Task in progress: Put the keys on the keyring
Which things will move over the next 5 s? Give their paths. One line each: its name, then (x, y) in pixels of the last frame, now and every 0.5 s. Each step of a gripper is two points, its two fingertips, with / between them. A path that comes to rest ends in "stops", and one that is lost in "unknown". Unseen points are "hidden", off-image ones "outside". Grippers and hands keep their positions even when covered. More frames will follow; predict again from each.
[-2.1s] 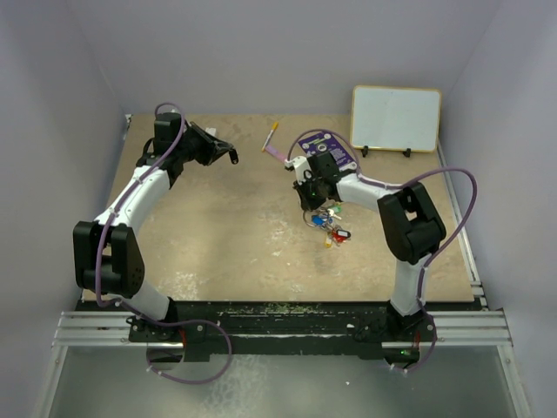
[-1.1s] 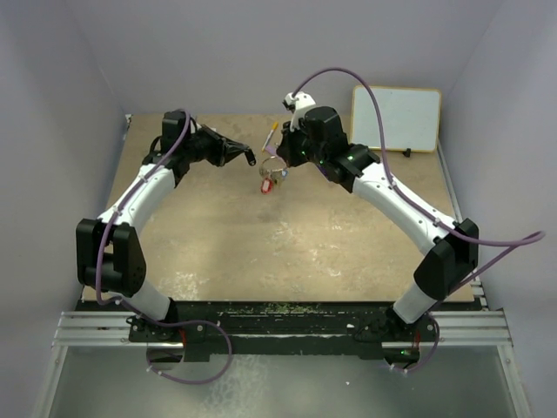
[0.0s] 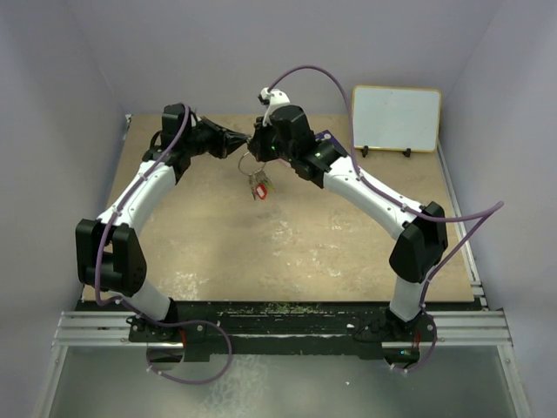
large keyring with colourful tagged keys: (256, 175) (258, 175) (241, 165) (244, 168) (252, 175) (253, 175) (251, 184) (244, 186) (246, 186) (246, 185) (274, 207)
key with black tag: (252, 144) (253, 144) (253, 144) (253, 146) (253, 146) (255, 146) (258, 141) (255, 138) (202, 135) (194, 144) (200, 150)
robot's left gripper: (249, 137)/(250, 136) (252, 138)/(252, 137) (252, 138)/(252, 138) (253, 142)/(253, 142) (254, 139)/(254, 139) (254, 140)/(254, 139) (254, 139)/(254, 138) (252, 129)/(252, 128) (192, 126)/(192, 126) (189, 139)/(189, 138) (191, 143)/(191, 143)
robot's right gripper: (251, 145)/(251, 145) (252, 143)/(252, 143) (250, 142)/(250, 142) (251, 146)/(251, 146) (248, 148)/(248, 148) (249, 150)/(249, 150) (252, 154)/(252, 154) (256, 167)/(256, 167) (242, 164)/(246, 163) (257, 184)/(266, 181) (290, 226)/(300, 224)

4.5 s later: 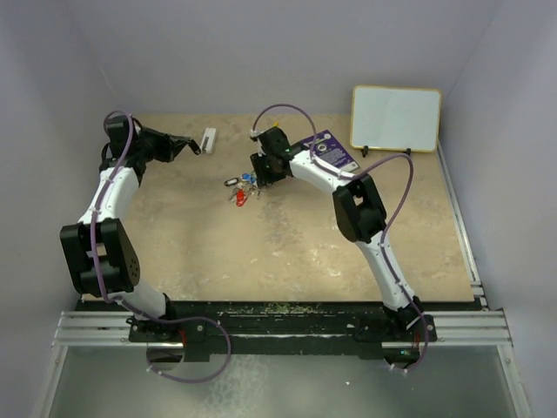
large keyring with colourful tagged keys: (246, 185) (277, 210) (308, 234) (309, 234) (309, 234) (307, 232) (304, 231) (292, 226) stops
key with black tag: (193, 145) (201, 151) (209, 156) (211, 159) stops
robot's left gripper: (188, 139)/(188, 138) (192, 144)/(192, 143) (205, 149)/(205, 149) (209, 153)/(209, 153) stops
robot's right gripper: (259, 185)/(268, 182) (296, 234)/(307, 232) (291, 220)/(295, 219) (289, 226)/(292, 223) (294, 242)/(297, 236) (293, 238)/(294, 238) (290, 236)/(290, 236) (264, 213)/(275, 209) (290, 231)/(297, 229) (282, 234)/(288, 231) (286, 237)/(288, 236)

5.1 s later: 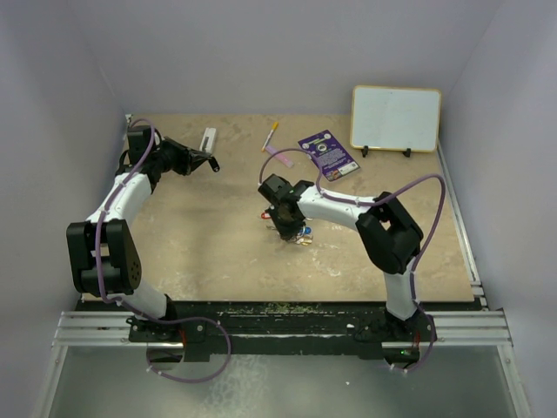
large keyring with colourful tagged keys: (291, 226) (288, 229) (285, 232) (269, 222) (253, 207) (247, 194) (250, 187) (248, 184) (246, 184) (245, 185) (251, 182)
key with black tag: (213, 163) (213, 163) (213, 163) (223, 165) (242, 167) (246, 166) (248, 164) (249, 163) stops
robot's left gripper: (210, 155)/(210, 154) (210, 155)/(210, 155) (210, 155)/(210, 155) (216, 155)/(216, 154) (239, 158)/(239, 158) (245, 159)/(245, 158) (246, 156)/(246, 156) stops
robot's right gripper: (287, 237)/(287, 237) (291, 237)/(291, 237) (281, 222)/(281, 222) (263, 203)/(263, 203) (254, 186)/(254, 186) (247, 171)/(247, 171) (249, 167)/(249, 167) (248, 158)/(248, 158) (246, 161)/(246, 161) (246, 161)/(246, 161) (251, 160)/(251, 160)

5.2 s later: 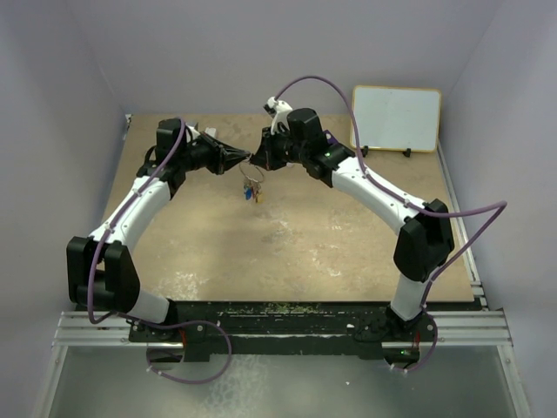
large keyring with colourful tagged keys: (252, 181) (259, 207) (263, 226) (263, 226) (263, 226) (263, 226) (263, 226) (263, 228) stops
key with black tag: (252, 159) (249, 158) (235, 156) (198, 153) (178, 155) (176, 161) (176, 164) stops
robot's left gripper: (249, 154)/(250, 153) (250, 153)/(250, 153) (217, 139)/(217, 138) (192, 144)/(192, 144) (170, 146)/(170, 145) (171, 155)/(171, 154) (172, 158)/(172, 158) stops
robot's right gripper: (252, 160)/(252, 160) (255, 157)/(255, 157) (263, 169)/(264, 168) (260, 244)/(264, 240) (253, 246)/(253, 229) (254, 246)/(251, 235) (250, 242)/(250, 242) (238, 241)/(238, 241) (237, 231)/(237, 231) (241, 224)/(242, 224) (241, 222)/(244, 220)

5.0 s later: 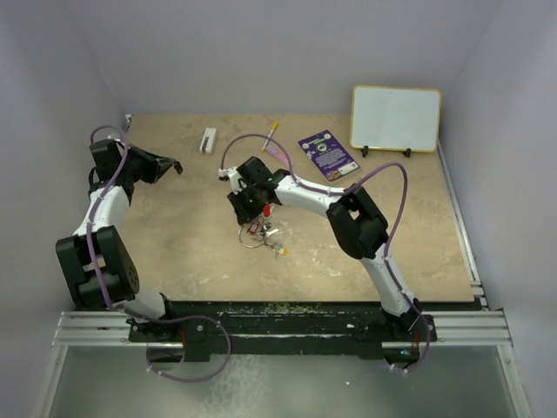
large keyring with colourful tagged keys: (259, 231) (259, 231) (252, 225) (238, 209) (234, 191) (231, 176) (231, 172) (229, 173) (226, 172) (228, 170) (223, 170)
key with black tag: (177, 166) (179, 168) (189, 165) (206, 156) (217, 153) (225, 155) (227, 153) (228, 150) stops
robot's left gripper: (173, 160)/(173, 160) (174, 161)/(174, 161) (185, 155)/(185, 155) (207, 152)/(207, 151) (213, 146)/(213, 146) (222, 147)/(223, 147) (224, 144)/(224, 144) (224, 139)/(224, 139) stops
robot's right gripper: (241, 222)/(244, 220) (245, 219)/(245, 219) (247, 216)/(247, 216) (231, 185)/(231, 185) (227, 165)/(227, 165) (228, 147)/(228, 147) (226, 144)/(226, 144) stops

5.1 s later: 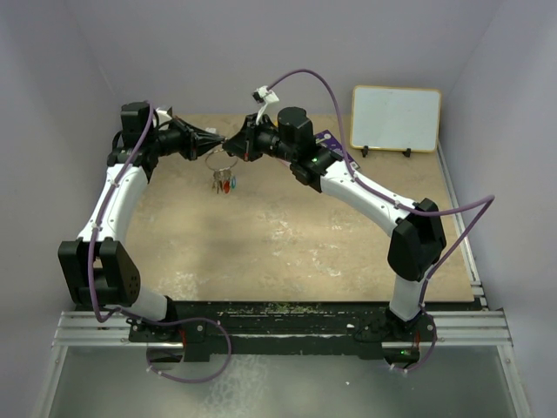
large keyring with colourful tagged keys: (222, 170) (226, 169) (227, 176) (230, 187) (248, 226) (267, 262) stops
key with black tag: (228, 147) (229, 147) (230, 140) (225, 148) (210, 151) (198, 155) (195, 160) stops
robot's left gripper: (225, 138)/(225, 137) (224, 138)/(225, 138) (225, 138)/(225, 137) (227, 137)/(227, 136) (195, 141)/(195, 141) (193, 152)/(193, 152) stops
robot's right gripper: (225, 144)/(225, 144) (224, 145)/(224, 145) (221, 149)/(221, 149) (222, 162)/(222, 162) (248, 201)/(248, 201) (257, 225)/(257, 225) (272, 215)/(274, 214) (259, 253)/(261, 252) (264, 250)/(267, 249) (267, 247)/(267, 247) (265, 229)/(269, 229)

